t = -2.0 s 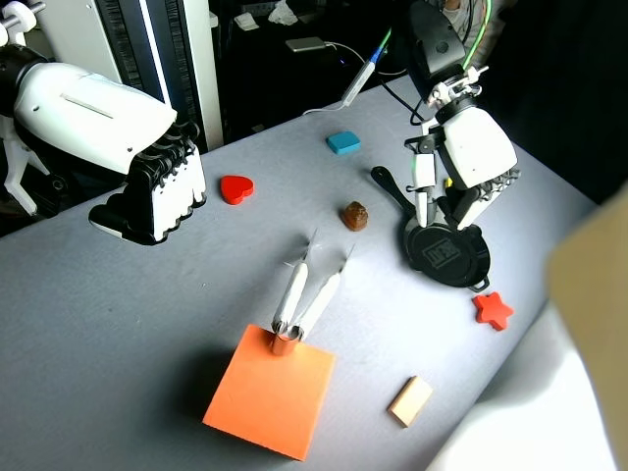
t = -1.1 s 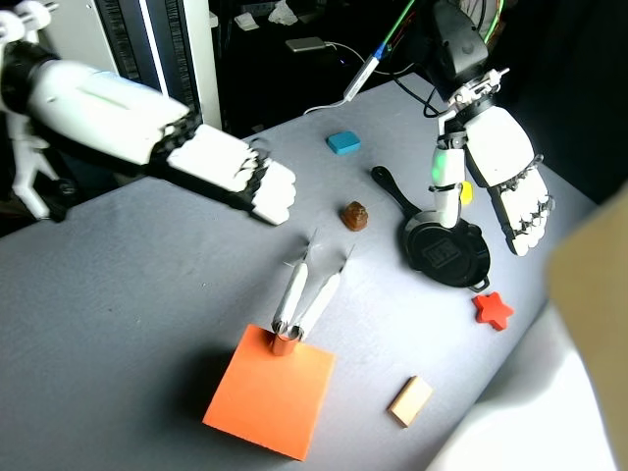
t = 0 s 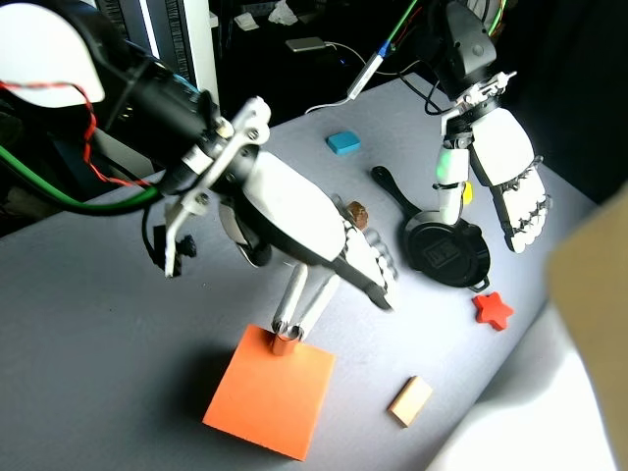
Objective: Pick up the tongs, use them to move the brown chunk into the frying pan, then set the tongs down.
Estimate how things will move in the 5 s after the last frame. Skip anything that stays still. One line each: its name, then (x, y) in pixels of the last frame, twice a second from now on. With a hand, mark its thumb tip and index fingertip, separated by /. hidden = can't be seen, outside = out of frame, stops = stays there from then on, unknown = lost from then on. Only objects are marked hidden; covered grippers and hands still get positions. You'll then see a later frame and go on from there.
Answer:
white and metal tongs: (308, 295) (308, 295) (308, 295) (308, 295) (308, 295) (307, 295) (290, 287) (290, 285) (291, 277) (293, 268) (296, 255)
orange cube: (270, 392) (270, 392) (270, 392) (270, 392) (270, 392) (269, 392) (260, 382) (259, 382) (255, 380) (251, 377) (249, 373)
left robot hand: (260, 260)/(391, 278) (268, 271)/(387, 302) (273, 278)/(385, 317) (271, 275)/(376, 317) (266, 294)/(370, 334) (271, 297)/(361, 335) (270, 296)/(338, 321) (270, 295)/(333, 315) (272, 286)/(333, 312) (274, 278)/(332, 309) (277, 264)/(330, 300)

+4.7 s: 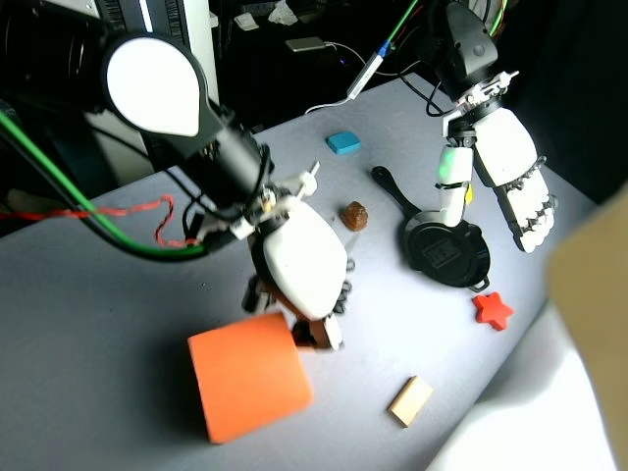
white and metal tongs: (293, 265) (298, 249) (303, 233) (305, 227) (307, 222) (312, 218) (308, 216) (308, 212) (310, 218) stops
left robot hand: (275, 275)/(332, 308) (279, 257)/(328, 295) (283, 239)/(325, 282) (284, 235)/(324, 275) (286, 232)/(324, 268) (291, 227)/(330, 263) (286, 225)/(327, 260) (286, 221)/(325, 256) (289, 227)/(327, 262) stops
right robot hand: (451, 225)/(528, 251) (455, 225)/(531, 250) (458, 225)/(535, 249) (461, 225)/(537, 248) (464, 225)/(539, 247) (471, 225)/(546, 245) stops

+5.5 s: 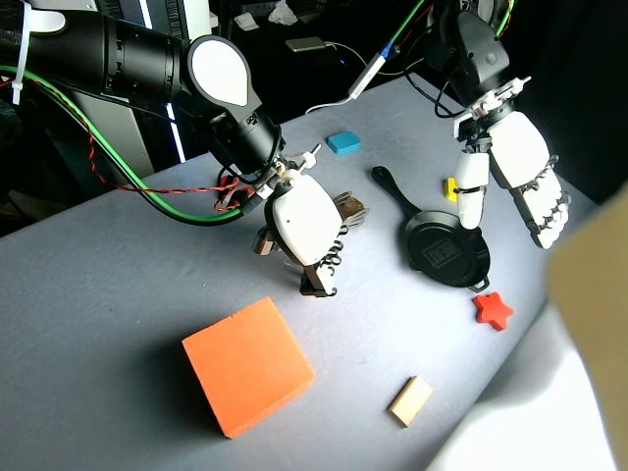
white and metal tongs: (309, 225) (309, 227) (308, 231) (310, 229) (316, 228) (326, 227) (366, 234) (414, 243) (421, 250) (417, 257) (419, 266)
brown chunk: (350, 211) (348, 209) (338, 203) (342, 205) (352, 211) (367, 220) hidden hidden hidden hidden hidden
left robot hand: (289, 232)/(326, 268) (290, 233)/(321, 265) (292, 234)/(314, 257) (292, 232)/(314, 253) (297, 228)/(316, 250) (305, 221)/(319, 247) (345, 228)/(360, 255) (394, 237)/(409, 265) (402, 246)/(419, 273) (399, 255)/(418, 281) (401, 263)/(430, 296)
right robot hand: (469, 227)/(545, 247) (469, 228)/(545, 247) (468, 228)/(543, 247) (468, 228)/(543, 247) (468, 228)/(542, 248) (467, 229)/(542, 248) (478, 225)/(551, 243) (492, 222)/(563, 236) (496, 217)/(565, 230) (497, 211)/(565, 224) (497, 209)/(564, 222)

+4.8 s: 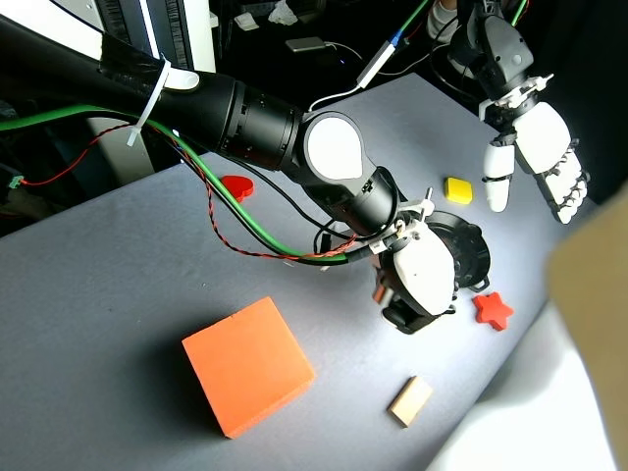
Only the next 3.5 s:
white and metal tongs: (418, 264) (420, 268) (404, 242) (347, 237) (332, 233) (334, 256) (339, 263) (344, 281)
left robot hand: (399, 261)/(422, 288) (403, 266)/(442, 307) (389, 242)/(435, 287) (331, 237)/(384, 272) (317, 234)/(371, 262) (308, 255)/(385, 273) (298, 252)/(376, 254) (275, 228)/(357, 236)
right robot hand: (498, 209)/(565, 222) (496, 210)/(563, 222) (478, 224)/(546, 242) (468, 227)/(538, 248) (450, 228)/(521, 254) (446, 228)/(517, 255) (440, 226)/(510, 256) (424, 225)/(492, 259)

